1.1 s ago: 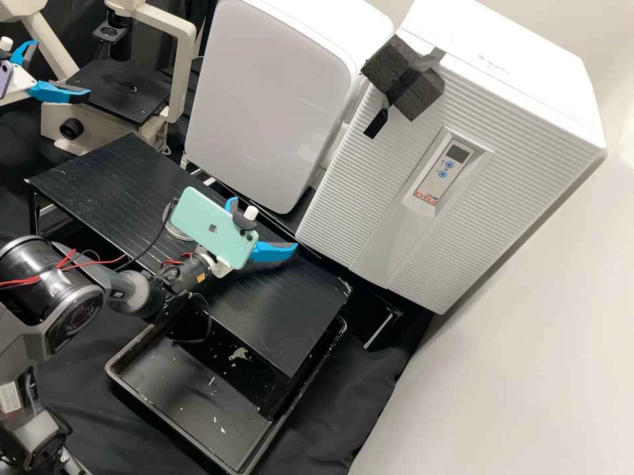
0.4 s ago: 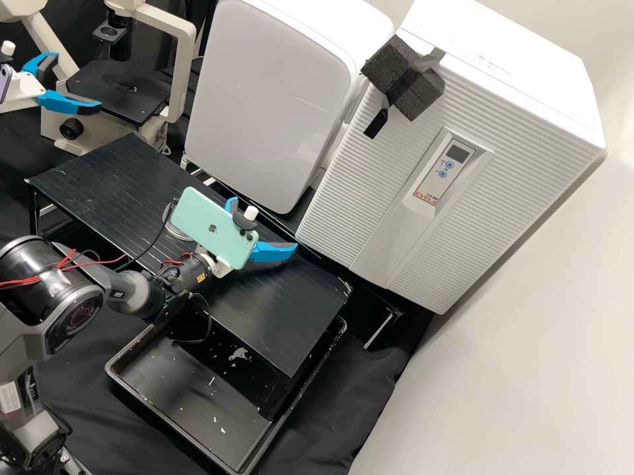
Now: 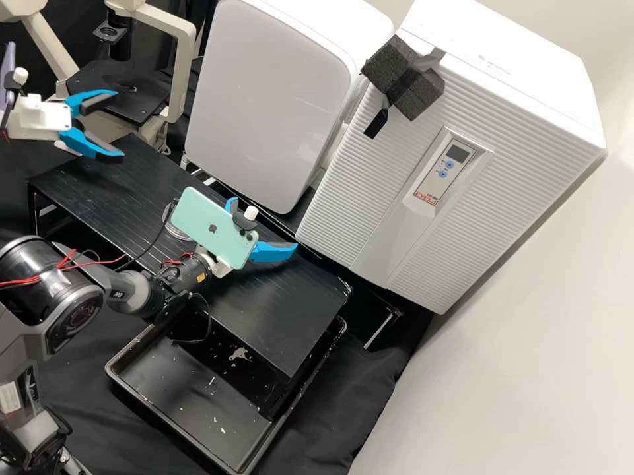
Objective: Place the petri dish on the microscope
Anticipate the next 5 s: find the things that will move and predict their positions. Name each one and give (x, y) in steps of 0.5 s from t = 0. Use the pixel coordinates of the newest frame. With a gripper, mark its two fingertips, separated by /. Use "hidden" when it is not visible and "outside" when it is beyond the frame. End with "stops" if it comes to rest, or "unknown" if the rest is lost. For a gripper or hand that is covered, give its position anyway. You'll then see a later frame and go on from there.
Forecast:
clear petri dish: (186, 221) (186, 221) (186, 221) (186, 221) (186, 221) (186, 221) (186, 221) (187, 220) (180, 210) (170, 198) (158, 180)
left gripper: (124, 154)/(118, 93) (146, 212)/(165, 149) (161, 236)/(182, 176) (173, 243)/(194, 185) (183, 249)/(203, 192) (184, 249)/(205, 193) (185, 248)/(205, 194) (190, 243)/(202, 199) (184, 231)/(194, 190) (175, 217)/(183, 177) (165, 198)/(169, 158)

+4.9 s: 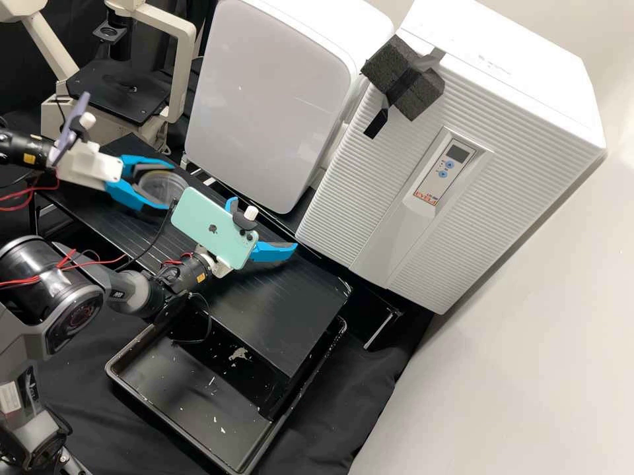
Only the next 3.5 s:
clear petri dish: (162, 188) (142, 147) (121, 105) (112, 77) (116, 74) stops
left gripper: (168, 207)/(174, 166) (153, 162)/(147, 126) (138, 118)/(119, 86) (131, 88)/(105, 59) (135, 85)/(107, 55) (136, 87)/(105, 55) (126, 95)/(85, 56) (93, 103)/(43, 57)

